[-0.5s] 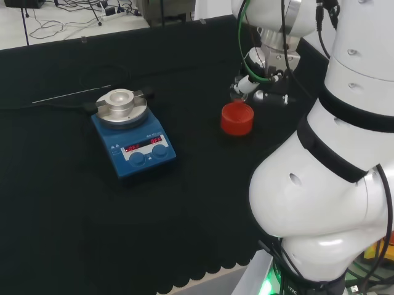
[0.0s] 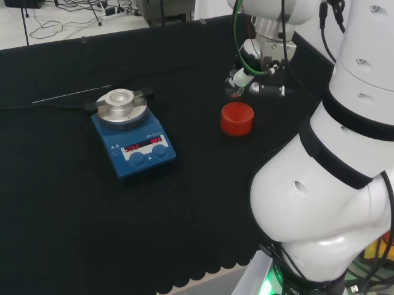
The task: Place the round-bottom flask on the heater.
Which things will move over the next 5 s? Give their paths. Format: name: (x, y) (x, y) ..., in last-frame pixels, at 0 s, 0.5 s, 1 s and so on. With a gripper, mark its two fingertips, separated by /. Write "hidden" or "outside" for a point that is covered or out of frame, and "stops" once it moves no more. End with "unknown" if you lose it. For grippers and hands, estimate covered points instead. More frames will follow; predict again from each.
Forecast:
round-bottom glass flask: (234, 85) (206, 81) (178, 77) (159, 77) (143, 77) (127, 78) (121, 82) (119, 85) (119, 91) stops
robot gripper: (230, 83)/(234, 74) (202, 79)/(205, 70) (173, 76)/(175, 67) (155, 75)/(156, 66) (139, 76)/(139, 66) (123, 76)/(123, 67) (116, 80)/(116, 71) (114, 83)/(114, 74) (114, 88)/(114, 79) stops

